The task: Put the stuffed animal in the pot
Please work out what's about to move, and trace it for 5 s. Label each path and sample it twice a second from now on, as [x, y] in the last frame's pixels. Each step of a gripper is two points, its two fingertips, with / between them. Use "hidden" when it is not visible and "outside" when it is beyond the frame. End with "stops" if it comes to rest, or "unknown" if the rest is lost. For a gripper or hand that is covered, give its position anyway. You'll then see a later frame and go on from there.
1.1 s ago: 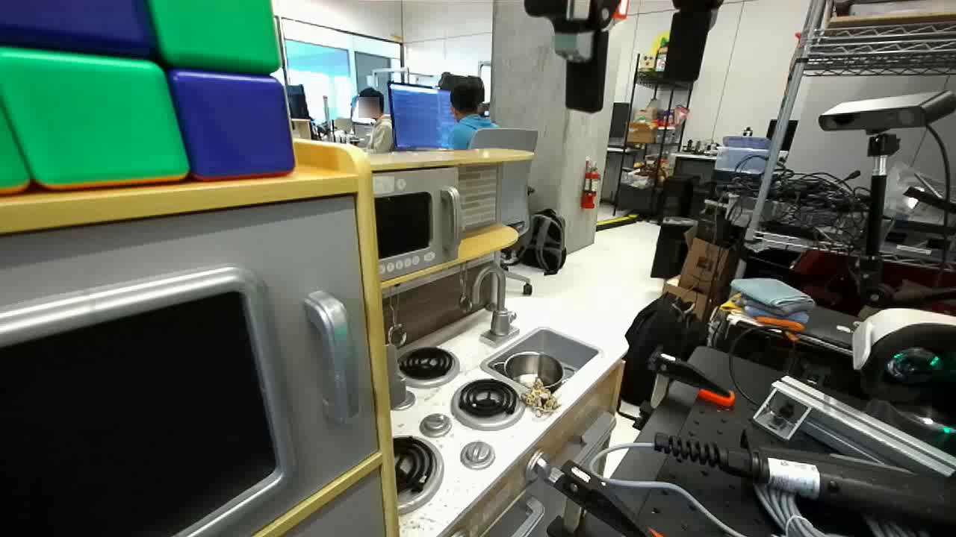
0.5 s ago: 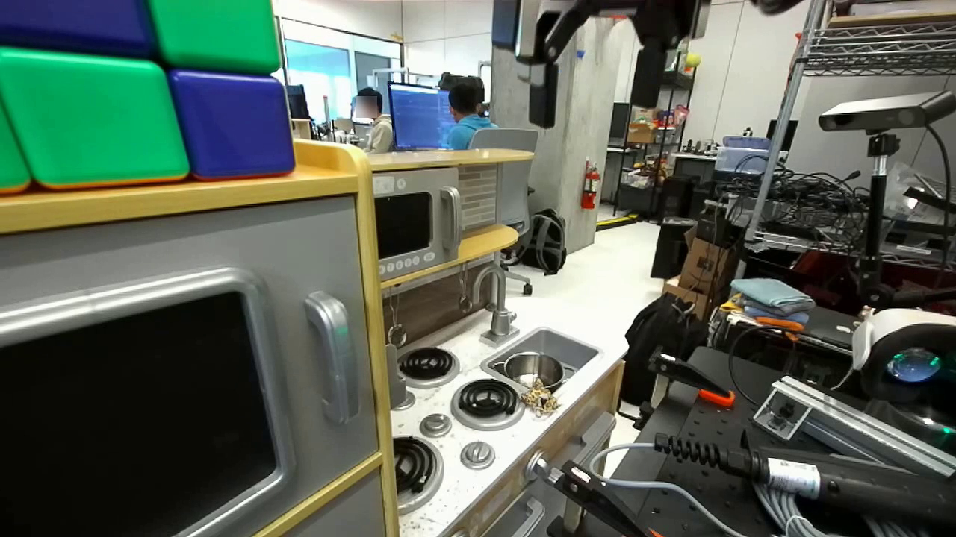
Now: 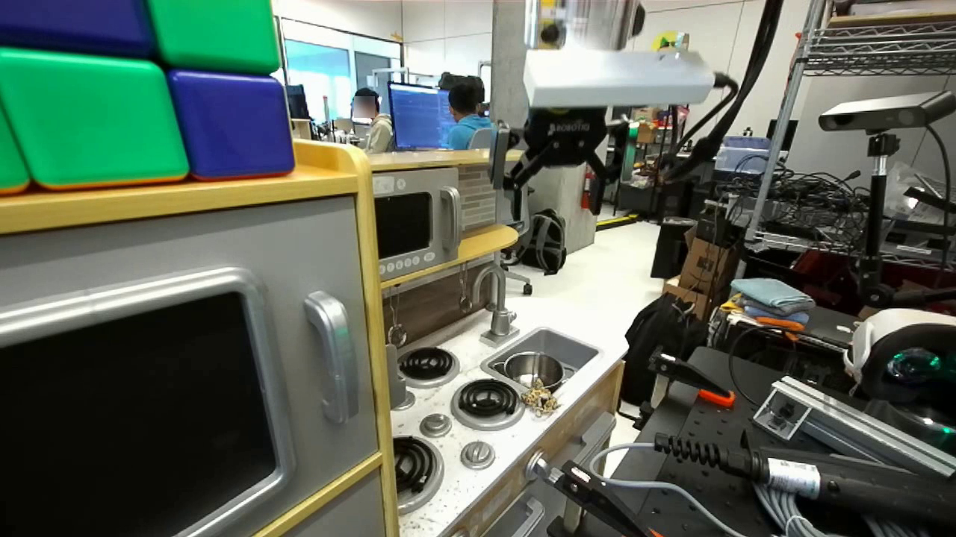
gripper: [590, 208]/[518, 214] [586, 274]/[527, 280] [556, 310]/[503, 316] [551, 329]/[501, 335] [559, 342]/[510, 342] [586, 374]/[536, 372] [597, 361]/[548, 367] [571, 391]/[524, 378] [548, 408]/[509, 384] [531, 404]/[511, 389] [523, 394]/[521, 393]

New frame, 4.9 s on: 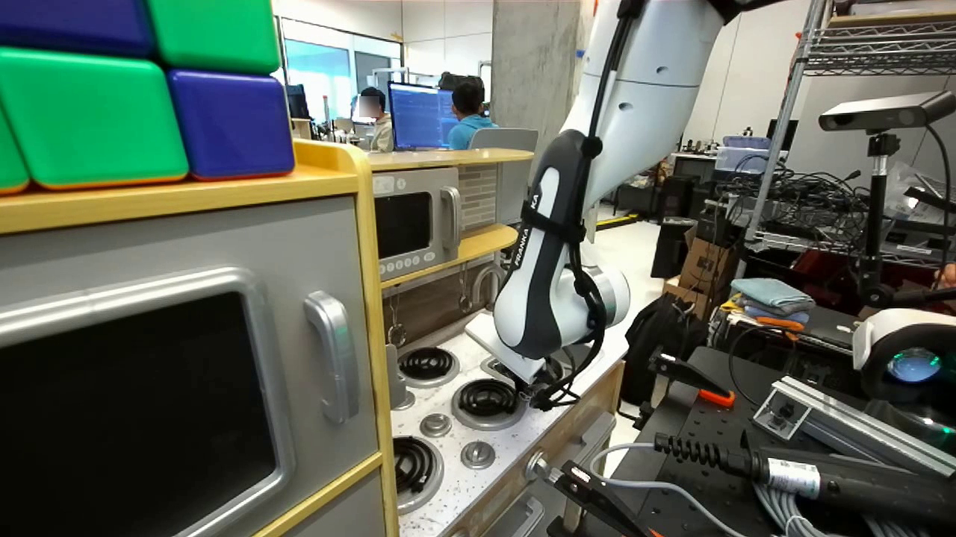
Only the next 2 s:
small spotted stuffed animal: [539, 397] [536, 374] [544, 341] [548, 342] [521, 376]
gripper: [525, 396]/[520, 393] [521, 379]/[520, 378] [539, 337]/[537, 335] [546, 328]/[544, 326] [552, 331]/[542, 313]

